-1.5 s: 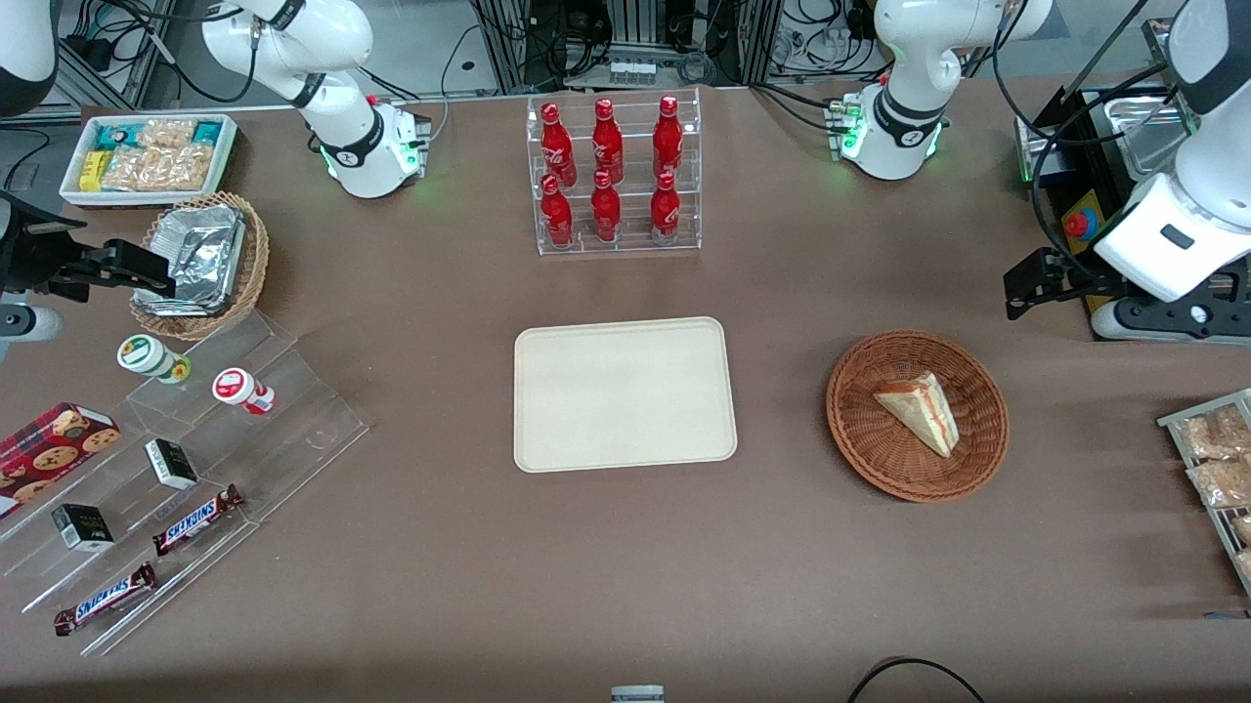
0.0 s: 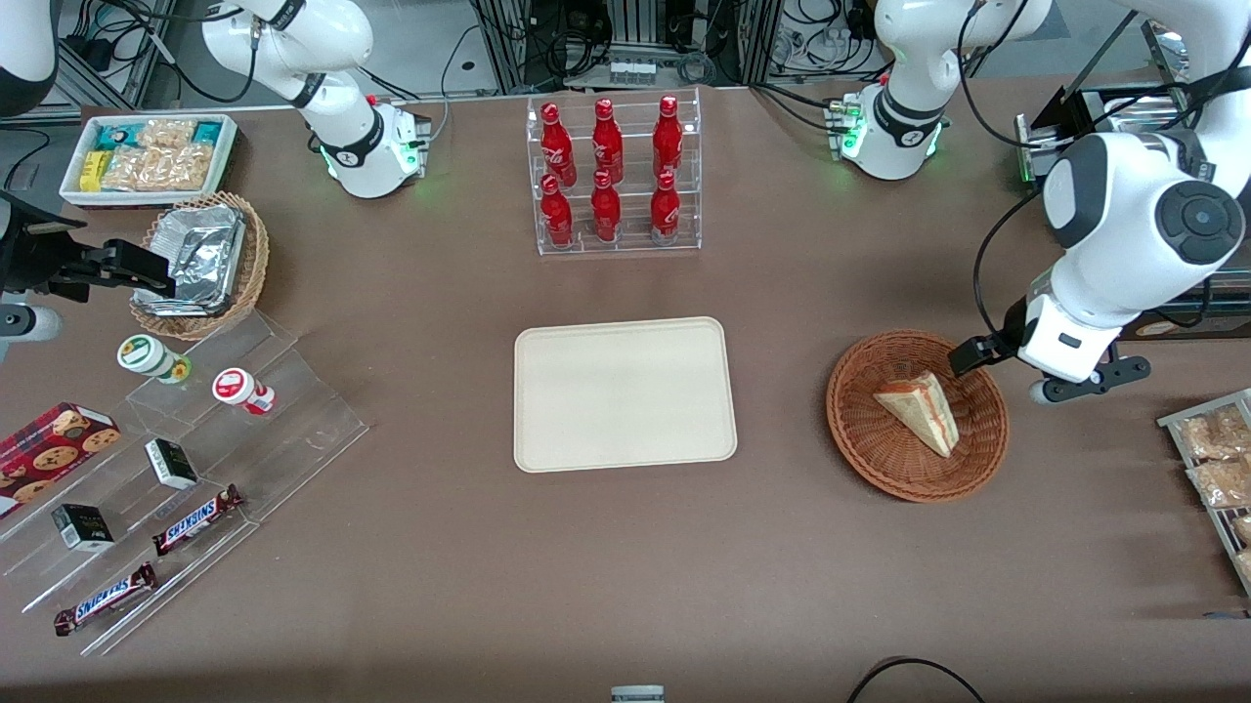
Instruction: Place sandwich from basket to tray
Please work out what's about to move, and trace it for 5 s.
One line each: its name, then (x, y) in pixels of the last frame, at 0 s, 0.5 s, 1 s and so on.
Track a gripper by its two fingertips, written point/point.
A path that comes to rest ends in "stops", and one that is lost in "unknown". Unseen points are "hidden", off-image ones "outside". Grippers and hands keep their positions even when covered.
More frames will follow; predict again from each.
triangular sandwich: (923, 412) (923, 412) (923, 412) (922, 415) (917, 419) (901, 399) (770, 381) (659, 385) (617, 391) stops
gripper: (957, 371)/(1015, 354) (939, 383)/(987, 359) (919, 406)/(961, 380) (910, 408)/(951, 383) (904, 409)/(931, 392) (908, 378)/(920, 372) (760, 336)/(770, 335) (636, 354)/(645, 354) (611, 368)/(620, 368) (598, 374)/(627, 374) (644, 368)/(708, 353)

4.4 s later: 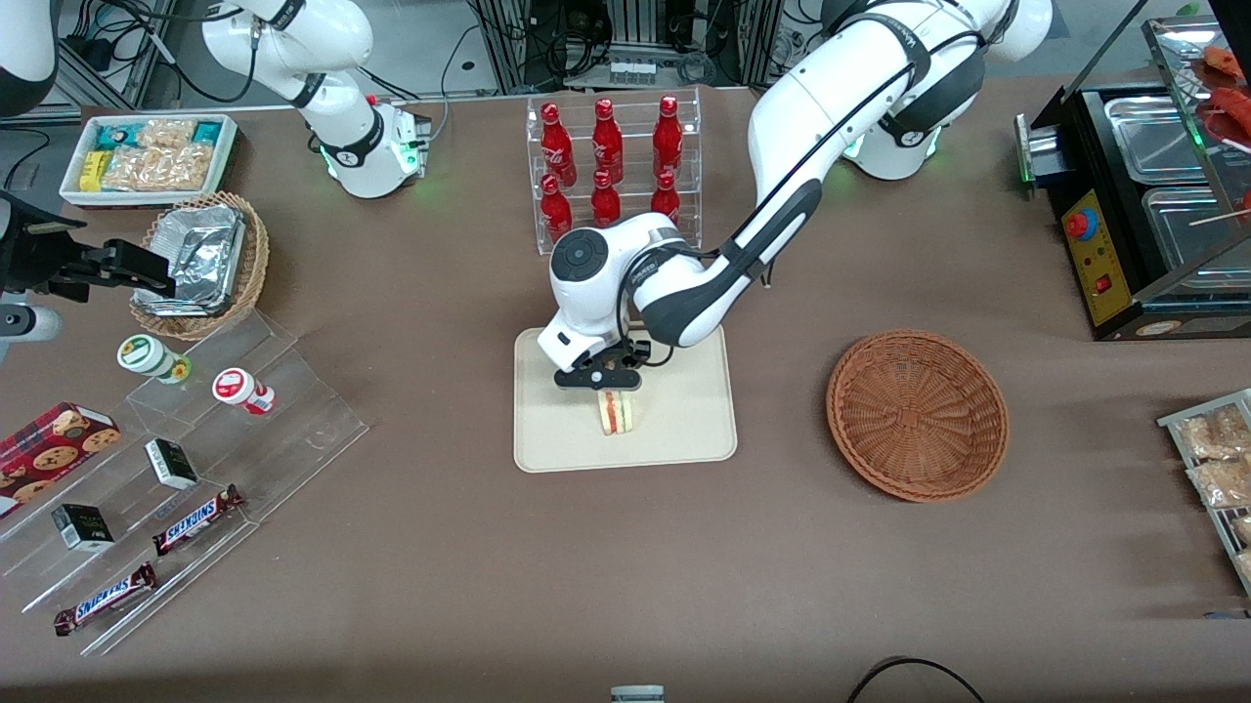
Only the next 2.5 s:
gripper: (605, 372)/(623, 372) (610, 371)/(670, 361) (760, 337)/(828, 318) (881, 315)/(956, 303) (984, 310)/(1064, 306) (1038, 288)/(1122, 282)

